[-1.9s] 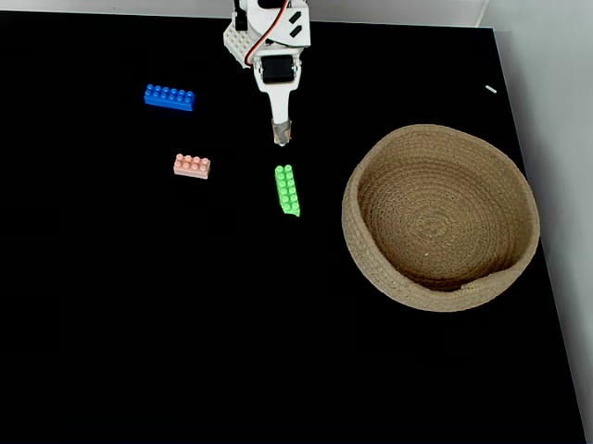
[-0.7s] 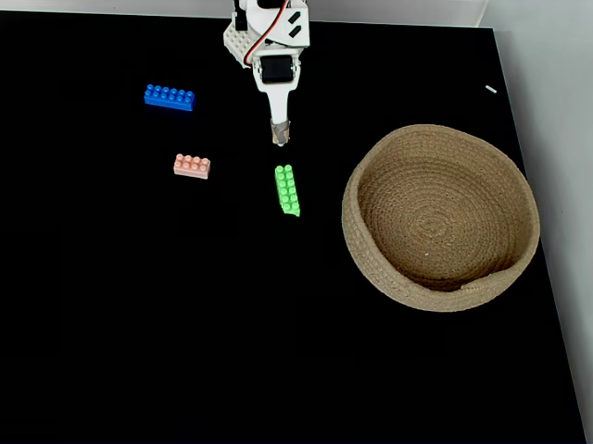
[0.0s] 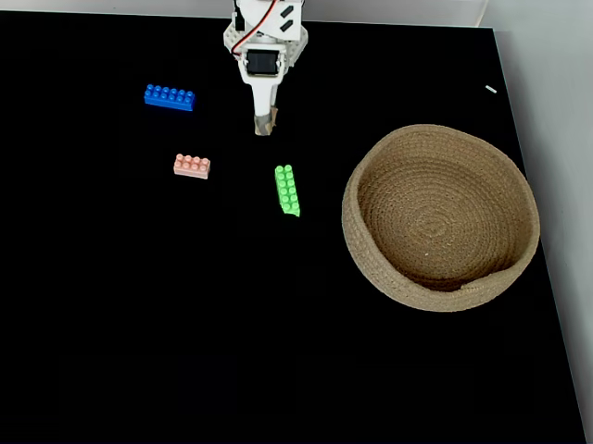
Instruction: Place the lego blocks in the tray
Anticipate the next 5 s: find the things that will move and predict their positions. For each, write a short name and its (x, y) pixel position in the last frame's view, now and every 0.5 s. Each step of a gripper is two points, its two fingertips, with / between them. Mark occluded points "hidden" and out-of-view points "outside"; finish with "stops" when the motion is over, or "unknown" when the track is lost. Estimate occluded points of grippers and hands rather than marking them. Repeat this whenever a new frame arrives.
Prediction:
pink lego block: (192, 166) (192, 166) (192, 166) (192, 165) (193, 164) (194, 163) (262, 147) (368, 151) (413, 173) (440, 218) (446, 228)
white robot gripper: (262, 135)/(271, 127) (210, 152)/(232, 128) (183, 172)/(207, 145) (184, 172)/(203, 149) (185, 173)/(200, 152) (185, 173)/(196, 155) (256, 154)/(265, 140) (363, 159)/(367, 143) (401, 176)/(404, 160) (387, 187)/(398, 171) (291, 196)/(326, 178)

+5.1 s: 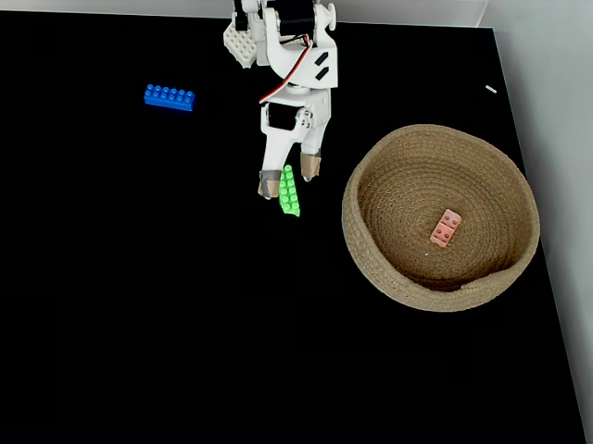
green lego block: (287, 191) (287, 191) (287, 191) (287, 191) (287, 191) (296, 190) (319, 161) (410, 154) (411, 261) stops
white robot gripper: (268, 198)/(309, 179) (261, 179)/(312, 166) (259, 187)/(309, 175) (261, 192)/(307, 180) (268, 198)/(301, 187) (280, 196)/(302, 185) (300, 168)/(322, 155) (395, 153)/(411, 141) (353, 165)/(381, 161) (186, 155)/(220, 135) (175, 130)/(203, 89)

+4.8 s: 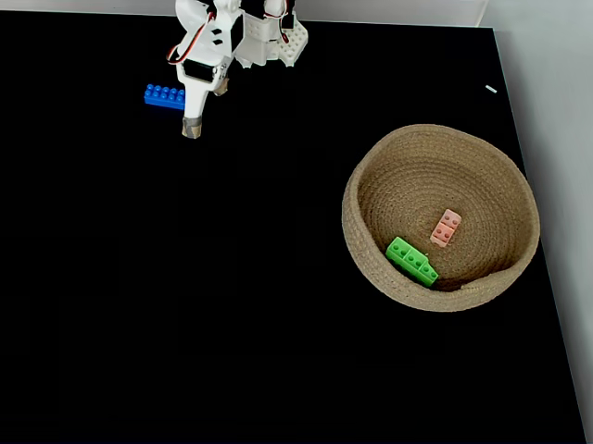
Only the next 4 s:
blue lego block: (170, 97) (170, 97) (171, 96) (169, 138) (267, 178) (365, 217) (424, 241) stops
white robot gripper: (191, 138)/(219, 95) (152, 118)/(180, 80) (157, 107)/(169, 88) (152, 145)/(168, 128) (227, 148)/(245, 141) (303, 152)/(322, 154) (318, 154)/(329, 160) (286, 149)/(286, 149) (287, 145)/(286, 144)

